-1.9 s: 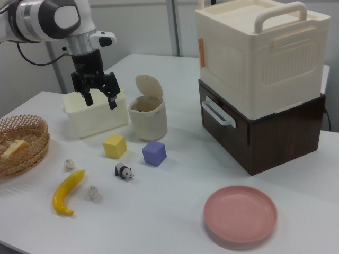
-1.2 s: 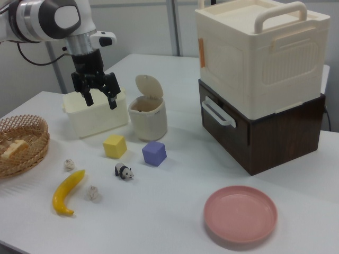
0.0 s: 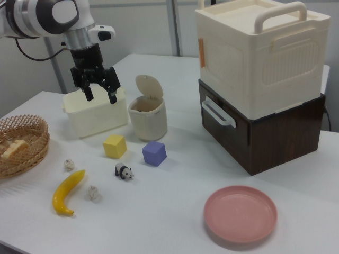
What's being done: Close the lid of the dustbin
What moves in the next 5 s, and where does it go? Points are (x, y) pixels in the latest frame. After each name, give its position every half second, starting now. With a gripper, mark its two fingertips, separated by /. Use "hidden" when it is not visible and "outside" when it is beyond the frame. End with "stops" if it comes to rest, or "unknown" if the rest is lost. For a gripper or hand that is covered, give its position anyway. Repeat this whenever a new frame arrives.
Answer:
gripper: (114, 103)/(93, 100) (114, 103)/(94, 101) (107, 105)/(103, 105) (105, 104)/(105, 104) (113, 90)/(112, 90) (123, 73)/(123, 73) (135, 71)/(135, 71) (140, 70)/(140, 70) (145, 68)/(145, 68) stops

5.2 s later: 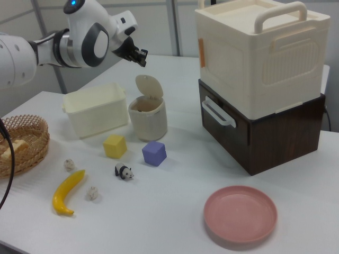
cream dustbin lid: (149, 87) (149, 87) (149, 87) (148, 92) (147, 98) (146, 102) stops
gripper: (145, 65)/(145, 65) (148, 65)/(148, 65) (151, 72)/(151, 72) (151, 78)/(151, 78) (146, 94)/(146, 94) (143, 105)/(143, 105) (143, 104)/(143, 104) (137, 91)/(136, 91) (116, 95)/(116, 95) (112, 98)/(102, 96) (116, 97)/(94, 93)

